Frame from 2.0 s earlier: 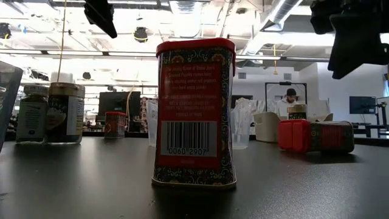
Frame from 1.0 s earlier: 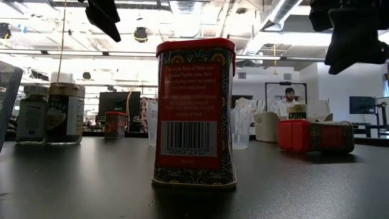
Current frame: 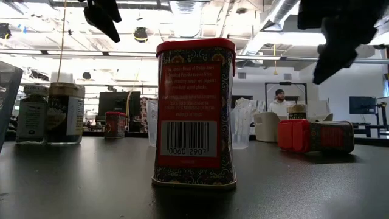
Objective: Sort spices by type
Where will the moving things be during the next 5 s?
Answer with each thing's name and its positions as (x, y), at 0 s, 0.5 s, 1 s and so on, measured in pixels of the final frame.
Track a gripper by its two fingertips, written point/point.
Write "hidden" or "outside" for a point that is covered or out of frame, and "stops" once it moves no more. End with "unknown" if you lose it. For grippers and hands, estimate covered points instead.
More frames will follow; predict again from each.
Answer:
red paprika tin: (316, 136) (316, 136) (316, 136) (316, 136) (310, 129) (308, 129) (295, 96) (282, 62) (258, 17) (209, 6) (197, 9)
robot's left gripper: (120, 41)/(121, 23) (119, 41)/(121, 23) (119, 42)/(126, 25) (119, 42)/(129, 26) (119, 42)/(130, 26) (119, 42)/(130, 26) (119, 42)/(130, 26) (119, 42)/(131, 26) (137, 34)/(147, 17) (161, 8)/outside (174, 16)/outside
robot's right gripper: (313, 75)/(313, 83) (304, 62)/(291, 77) (320, 97)/(294, 100) (330, 126)/(298, 121) (327, 139)/(301, 132) (326, 139)/(299, 132) (317, 131)/(300, 127) (309, 89)/(296, 92) (265, 9)/(267, 25) outside/(217, 12) outside/(200, 17)

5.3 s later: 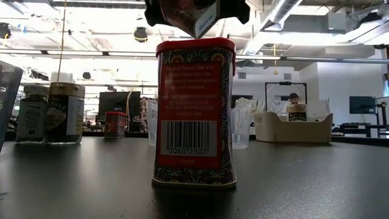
red paprika tin: (190, 10) (193, 12) (193, 12) (193, 12) (133, 10) (72, 7) hidden hidden hidden hidden hidden
robot's left gripper: (184, 24)/outside (190, 18)/outside (190, 18)/outside (190, 18)/(188, 0) (182, 25)/(180, 8) (105, 13)/outside outside outside outside outside outside
robot's right gripper: (198, 4)/(203, 20) (200, 6)/(205, 23) (200, 5)/(205, 23) (200, 5)/(207, 24) (217, 8)/(224, 34) (264, 5)/(266, 33) (264, 22)/(264, 45) (263, 20)/(265, 44) stops

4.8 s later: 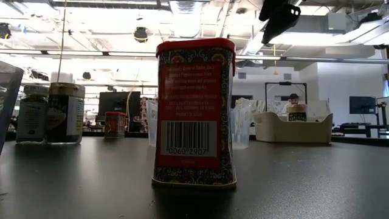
robot's left gripper: outside outside outside outside outside outside outside (32, 55)/(7, 34) (107, 48)/(129, 16) (184, 39)/outside (195, 51)/(260, 24)
robot's right gripper: (261, 20)/(264, 44) (262, 20)/(263, 44) (262, 20)/(263, 44) (262, 20)/(263, 44) (262, 20)/(263, 44) (262, 20)/(264, 44) (275, 33)/(281, 54) (312, 26)/(320, 47) (381, 62)/(371, 79) outside/(370, 85) outside/(369, 79)

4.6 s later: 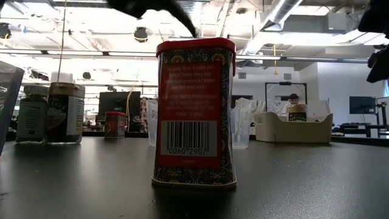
red paprika tin: (194, 113) (194, 113) (192, 113) (189, 113) (186, 113) (173, 67) (159, 20) (78, 0) hidden hidden hidden
robot's left gripper: (204, 40)/outside (189, 59)/(258, 33) (170, 61)/(241, 40) (167, 96)/(244, 77) (157, 110)/(237, 93) (167, 108)/(225, 96) (156, 32)/(192, 6) outside outside outside outside
robot's right gripper: outside/(370, 81) outside/(369, 79) outside/(369, 79) outside/(369, 79) outside/(369, 78) outside/(369, 79) outside/(370, 79) (373, 53)/(361, 84) (342, 49)/(347, 83) (318, 46)/(329, 81) (316, 50)/(328, 85)

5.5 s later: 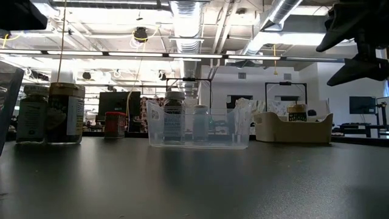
robot's left gripper: outside outside outside outside outside outside outside outside (81, 36)/(23, 17) (119, 39)/(100, 16) (117, 39)/(105, 14)
robot's right gripper: (317, 51)/(328, 85) (319, 51)/(330, 86) (319, 51)/(330, 86) (319, 51)/(330, 86) (319, 51)/(330, 86) (319, 51)/(330, 86) (319, 50)/(330, 85) (317, 51)/(331, 86) (276, 66)/(296, 98) (220, 3)/(230, 25) (199, 66)/(208, 72)

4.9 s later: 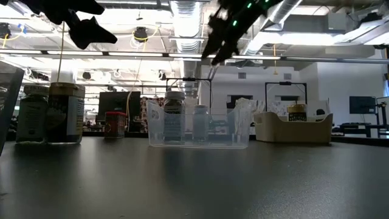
glass seasoning jar with white lid: (201, 123) (201, 123) (201, 123) (205, 104) (210, 61) (208, 91) (205, 115) (204, 119) stops
robot's left gripper: (117, 38)/(105, 13) (118, 42)/(110, 17) (118, 43)/(111, 19) (118, 44)/(110, 21) (118, 44)/(108, 24) (118, 44)/(108, 26) (118, 45)/(109, 26) (119, 45)/(110, 27) (119, 45)/(111, 27) (118, 46)/(112, 25) (120, 42)/(115, 19)
robot's right gripper: (201, 58)/(211, 65) (197, 102)/(204, 105) (195, 115)/(200, 117) (200, 104)/(204, 106) (215, 41)/(217, 50) (205, 88)/(209, 94) (201, 107)/(204, 111) (200, 107)/(204, 111) (198, 96)/(202, 101) (219, 54)/(223, 64) (258, 28)/(266, 42)

